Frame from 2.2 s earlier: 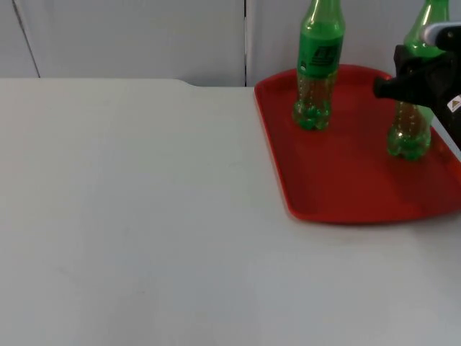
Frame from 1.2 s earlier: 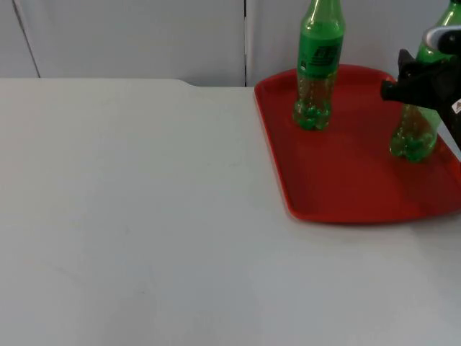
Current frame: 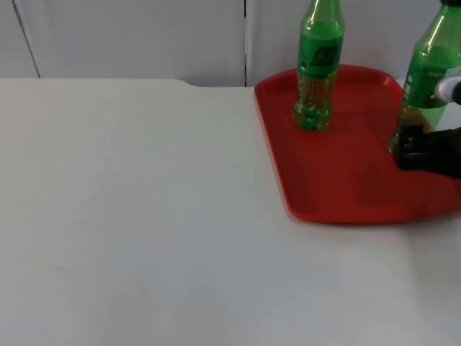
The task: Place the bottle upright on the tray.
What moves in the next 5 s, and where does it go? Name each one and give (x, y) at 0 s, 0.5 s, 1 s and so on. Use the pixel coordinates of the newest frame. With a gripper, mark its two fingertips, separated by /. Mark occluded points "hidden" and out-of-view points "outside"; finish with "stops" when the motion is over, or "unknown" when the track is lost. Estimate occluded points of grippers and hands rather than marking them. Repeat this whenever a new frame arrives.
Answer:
robot's right gripper: (416, 127)/outside (375, 151)/(448, 132) (344, 219)/(402, 183) (304, 165)/(355, 122) outside outside outside outside outside stops

